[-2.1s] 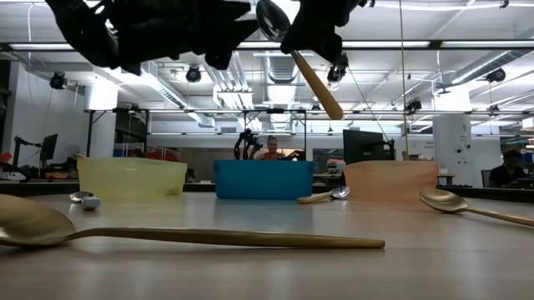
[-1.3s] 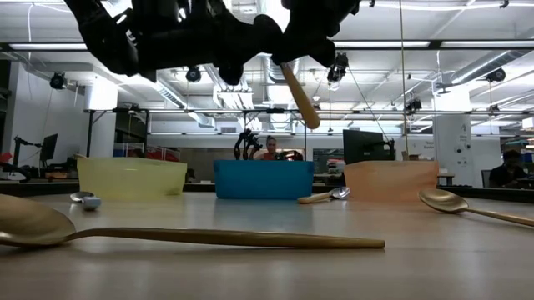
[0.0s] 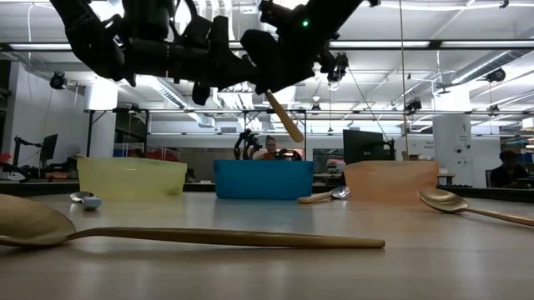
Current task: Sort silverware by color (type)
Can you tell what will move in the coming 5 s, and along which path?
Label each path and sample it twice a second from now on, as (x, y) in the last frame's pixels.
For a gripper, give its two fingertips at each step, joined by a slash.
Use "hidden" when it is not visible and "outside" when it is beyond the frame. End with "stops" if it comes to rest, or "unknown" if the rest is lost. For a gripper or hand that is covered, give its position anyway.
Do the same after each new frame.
silver spoon with wooden handle: (275, 99) (275, 97) (273, 98) (275, 97) (278, 92) (285, 88) (317, 97) (372, 121) (398, 139) (399, 152) (398, 161)
robot's left gripper: (259, 72)/(259, 72) (259, 70)/(259, 70) (259, 67)/(260, 66) (259, 64)/(259, 64) (258, 64)/(258, 64) (258, 60)/(258, 60) (256, 63)/(257, 60) (249, 61)/(253, 55) stops
robot's right gripper: (259, 92)/(272, 91) (265, 91)/(267, 91) (265, 90)/(266, 90) (268, 88)/(268, 88) (264, 88)/(275, 88) (261, 86)/(262, 86) (283, 98)/(283, 98) (355, 142)/(356, 142) (385, 164)/(385, 164) (382, 173)/(382, 173) (382, 183)/(383, 183)

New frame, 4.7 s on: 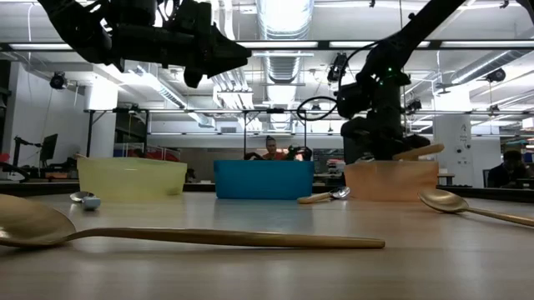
silver spoon with wooden handle: (399, 157) (398, 163) (398, 164) (397, 164) (395, 164) (394, 164) (393, 165) (392, 174) hidden hidden hidden
robot's right gripper: (385, 178)/(386, 178) (382, 183)/(382, 183) (382, 183)/(382, 184) (381, 183)/(381, 184) (380, 183)/(380, 184) (379, 183)/(379, 183) (378, 183)/(379, 183) (373, 182)/(380, 184) (365, 163)/(379, 167) (350, 129)/(363, 132) (319, 97)/(326, 104)

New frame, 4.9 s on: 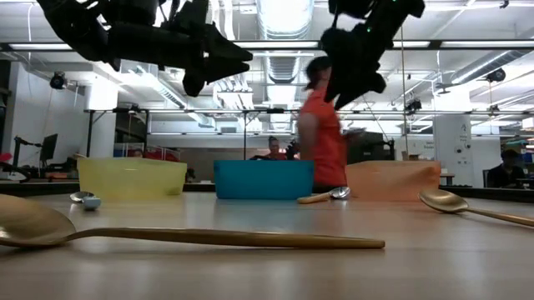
silver spoon with blue-grey handle: (86, 200) (86, 200) (86, 200) (86, 200) (86, 200) (86, 200) (86, 200) (85, 201) (80, 188) (92, 151) (188, 119)
robot's left gripper: (249, 66)/(252, 57) (244, 72)/(245, 57) (123, 179)/(133, 167) (112, 145)/(123, 137) (81, 149)/(94, 148) (68, 179)/(98, 180) (73, 203)/(104, 204) (74, 207)/(93, 208) (62, 209)/(65, 209) (103, 144)/(105, 144) (189, 120)/(190, 120)
robot's right gripper: (327, 103)/(336, 109) (306, 92)/(309, 100) (299, 62)/(299, 68) (302, 61)/(301, 65) (314, 97)/(314, 98) (317, 102)/(317, 102) (316, 102)/(317, 102) (316, 102)/(317, 102) (316, 102)/(317, 102) (318, 105)/(318, 104) (335, 121)/(335, 121)

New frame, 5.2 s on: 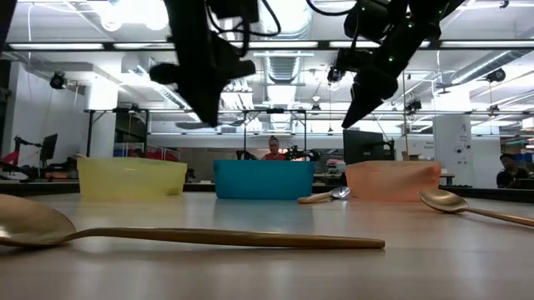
silver spoon with blue-grey handle: (212, 125) (245, 138) (253, 156) hidden hidden hidden hidden hidden hidden hidden hidden
robot's left gripper: (210, 125)/(211, 125) (244, 139)/(245, 139) (256, 159)/(258, 158) (251, 166)/(254, 166) (250, 167)/(253, 167) (250, 168)/(252, 168) (250, 180)/(253, 180) (251, 180)/(255, 179) (255, 161)/(265, 159) (264, 79)/(269, 78) (206, 63)/(207, 61)
robot's right gripper: (343, 128)/(343, 127) (355, 118)/(355, 119) (361, 110)/(360, 111) (361, 110)/(361, 111) (360, 110)/(360, 111) (361, 112)/(361, 112) (361, 112)/(361, 112) (360, 111)/(360, 112) (358, 109)/(358, 110) (341, 93)/(343, 95) (336, 86)/(339, 90)

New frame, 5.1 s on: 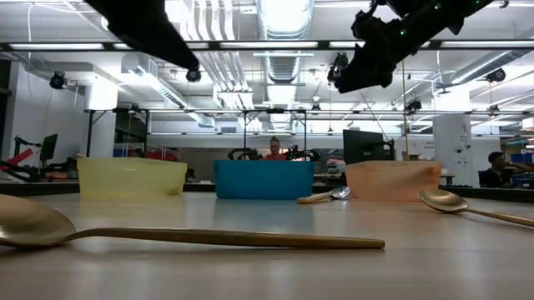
gold spoon: (477, 209) (477, 209) (477, 209) (477, 209) (477, 209) (477, 209) (477, 209) (477, 210) (446, 205) (269, 92) (219, 32)
robot's left gripper: (198, 67)/(198, 65) (174, 36)/(170, 33) (168, 15)/(164, 14) (165, 28)/(163, 28) (166, 27)/(164, 26) (167, 25)/(165, 24) (167, 26)/(165, 23) (167, 25)/(165, 22) (167, 24)/(166, 21) (169, 19)/(168, 16) (176, 12)/(175, 8)
robot's right gripper: (335, 87)/(339, 91) (321, 78)/(326, 91) (306, 92)/(319, 107) (342, 128)/(357, 133) (400, 142)/(415, 143) (477, 174)/(495, 170) (491, 226)/(516, 222) (473, 229)/(482, 228) (441, 211)/(442, 211) (274, 107)/(275, 107) (222, 16)/(222, 17)

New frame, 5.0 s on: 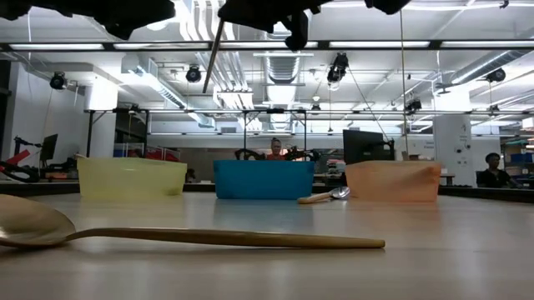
gold spoon: (219, 32) (217, 23) (214, 9) (210, 4) (202, 5) (172, 4) (151, 7) (150, 9) (151, 11) (168, 18) (236, 48)
robot's left gripper: (176, 12)/(175, 8) (195, 16)/(195, 10) (212, 18)/(213, 12) (221, 24)/(221, 23) (220, 16)/(220, 16) outside outside outside outside outside (211, 47)/(215, 38)
robot's right gripper: (222, 16)/(222, 17) (222, 11)/(222, 12) outside outside outside outside outside outside outside outside (252, 27)/(252, 27)

